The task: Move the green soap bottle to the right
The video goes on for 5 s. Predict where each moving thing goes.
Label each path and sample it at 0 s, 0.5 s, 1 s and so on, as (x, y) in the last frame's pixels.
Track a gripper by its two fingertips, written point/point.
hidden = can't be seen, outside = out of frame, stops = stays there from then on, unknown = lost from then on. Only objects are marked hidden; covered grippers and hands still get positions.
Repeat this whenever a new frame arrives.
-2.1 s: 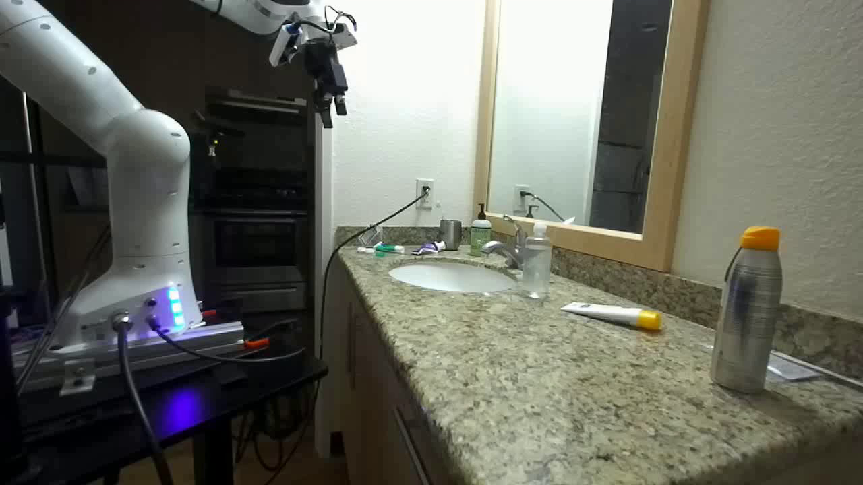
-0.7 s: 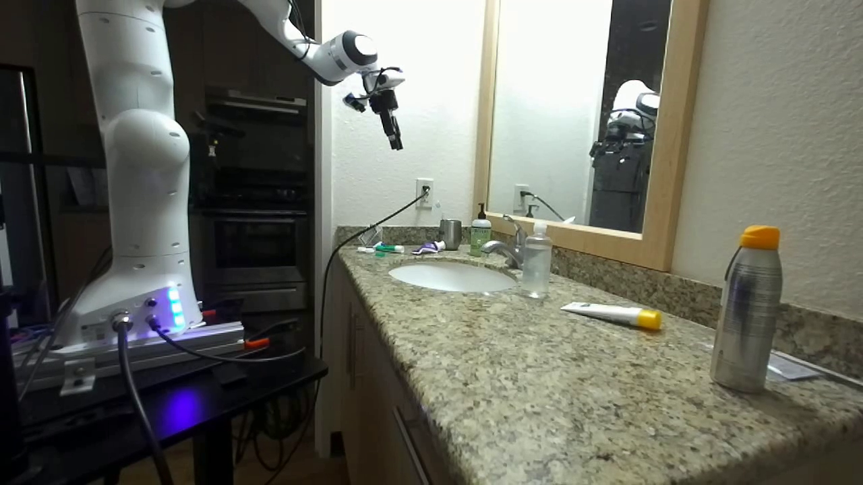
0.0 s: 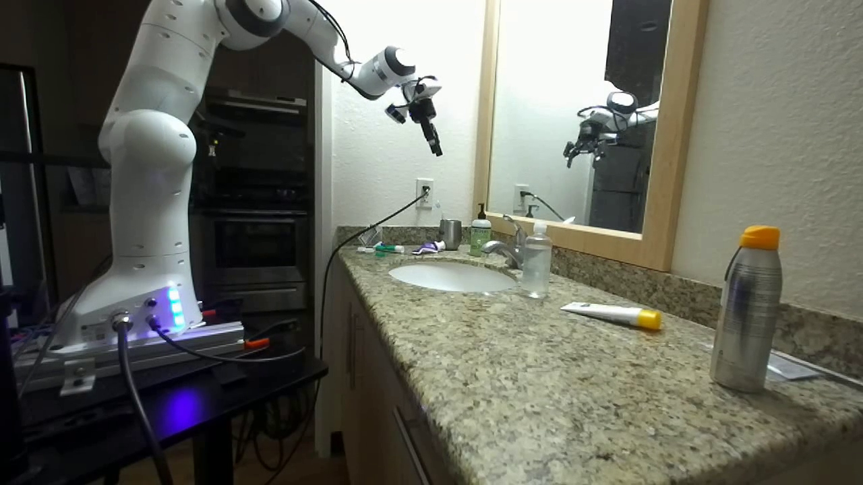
gripper: (437, 153)/(440, 155) (439, 161)/(441, 164) (446, 167)/(443, 174) (439, 172)/(436, 178) (459, 168)/(445, 173) (462, 175)/(444, 179) (457, 187)/(435, 188) (470, 200)/(452, 197) (485, 197)/(468, 194) (488, 206)/(473, 204) (489, 210)/(474, 208)

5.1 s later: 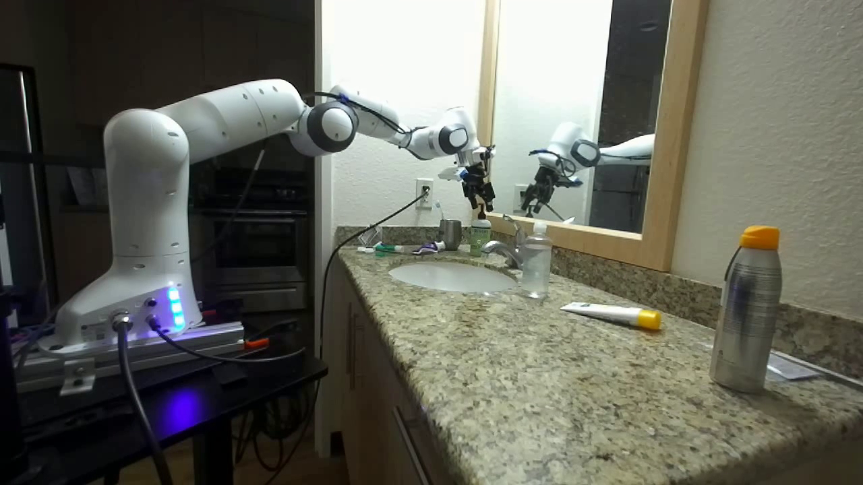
green soap bottle: (480, 234) (480, 234) (480, 234) (480, 234) (477, 233) (472, 212) (474, 160) (509, 132) (532, 136) (528, 198) (550, 233)
gripper: (490, 211)/(475, 209) (491, 214)/(476, 212) (491, 215)/(477, 213) (489, 217)/(480, 216) (487, 218)/(482, 217) (473, 201)/(468, 200) (480, 140)/(476, 140) (517, 105)/(512, 106) (542, 110)/(538, 112) (539, 176)/(536, 175) (560, 214)/(558, 213)

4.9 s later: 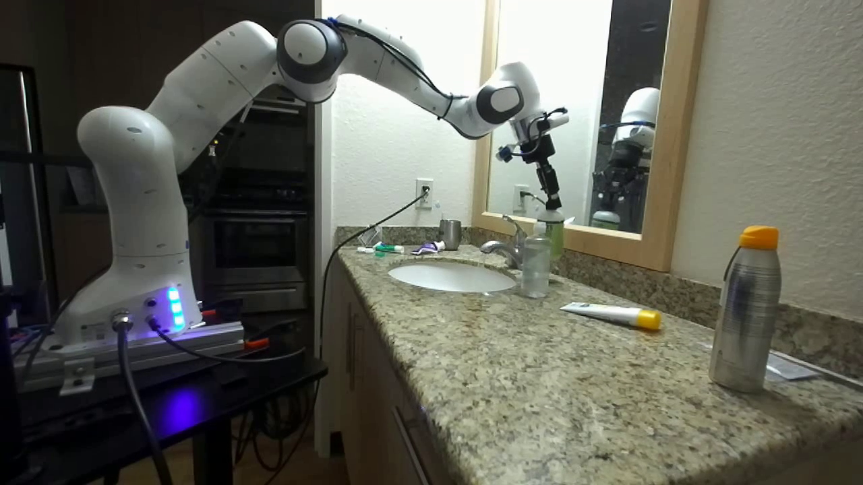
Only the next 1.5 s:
green soap bottle: (550, 232) (551, 240) (551, 248) (552, 255)
gripper: (558, 208)/(556, 207) (560, 231)/(559, 230) (557, 231)/(556, 228) (550, 184)/(548, 177)

